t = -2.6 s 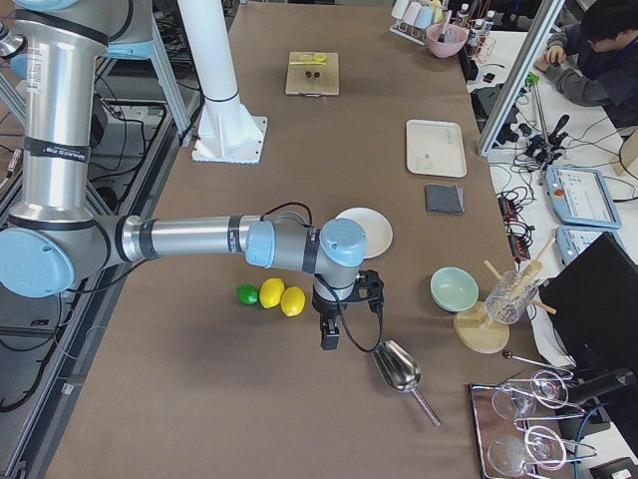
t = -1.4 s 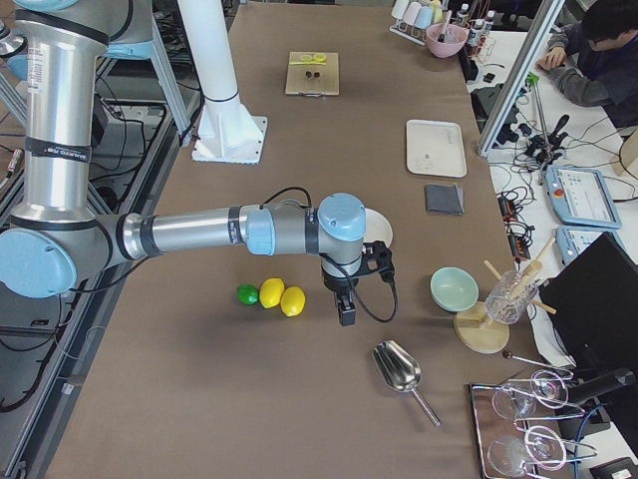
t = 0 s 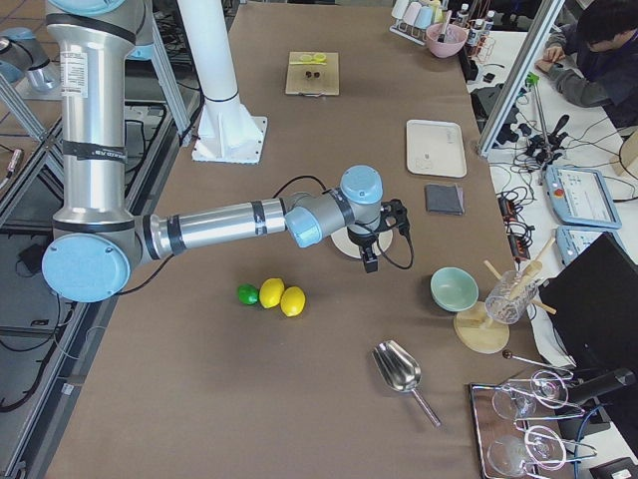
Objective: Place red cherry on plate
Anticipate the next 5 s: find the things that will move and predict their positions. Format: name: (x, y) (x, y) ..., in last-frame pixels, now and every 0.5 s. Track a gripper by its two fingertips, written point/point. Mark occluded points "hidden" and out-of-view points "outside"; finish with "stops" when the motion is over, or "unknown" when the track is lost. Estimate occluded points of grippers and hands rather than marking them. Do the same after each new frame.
round white plate: (363, 233) (363, 233) (363, 233) (363, 217) (364, 190) (359, 162) (343, 134) (338, 128) stops
robot's left gripper: outside outside outside outside outside outside outside outside outside outside (355, 3)/(354, 8)
robot's right gripper: (360, 240)/(369, 268) (359, 245)/(362, 270) (358, 247)/(359, 268) (358, 251)/(358, 256) (361, 230)/(362, 231) (357, 180)/(357, 181) (340, 146)/(340, 147) (328, 145)/(328, 146) (332, 144)/(331, 147) (354, 135)/(351, 154) (371, 151)/(370, 174)

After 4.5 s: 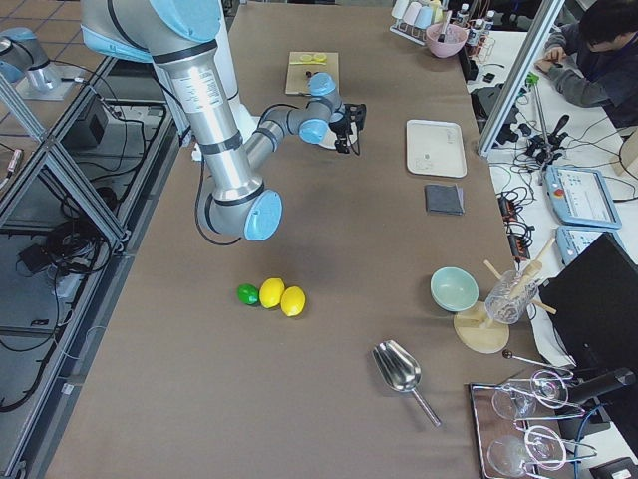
dark red cherry: (308, 74) (308, 74) (308, 74) (308, 74) (308, 74) (308, 74) (308, 73) (311, 72) (318, 79) (322, 96) (325, 114)
dark red cherry: hidden hidden (317, 74) (317, 74) (317, 74) (317, 74) (317, 74) (318, 76) (325, 85) (329, 100) (333, 116)
robot's left gripper: outside (356, 2)/(354, 7) (336, 38)/(334, 44) (319, 59)/(316, 67) (310, 67)/(308, 72) (306, 70)/(304, 73) (305, 69)/(303, 72) (306, 68)/(305, 69) (313, 73)/(312, 74) (324, 98)/(323, 99) (330, 110)/(329, 111)
robot's right gripper: (353, 135)/(350, 154) (370, 150)/(370, 172) (373, 193)/(377, 220) (362, 231)/(368, 259) (360, 237)/(366, 265) (360, 238)/(366, 266) (360, 238)/(366, 267) (359, 239)/(364, 268) (351, 249)/(358, 278) (348, 267)/(354, 298) (346, 271)/(352, 302)

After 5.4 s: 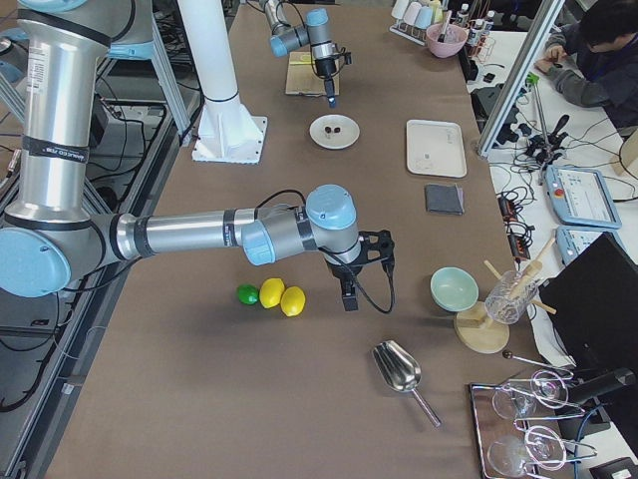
robot's left gripper: (331, 104)/(330, 108) (347, 70)/(346, 78) (359, 29)/(360, 40) outside outside outside stops
robot's right gripper: (351, 271)/(354, 304) (338, 287)/(340, 323) (324, 300)/(323, 336) (323, 302)/(321, 338) (322, 303)/(321, 338) (322, 305)/(320, 340) (322, 304)/(321, 340) (322, 305)/(320, 340) (321, 304)/(321, 339) (323, 301)/(323, 335) (319, 299)/(321, 333)

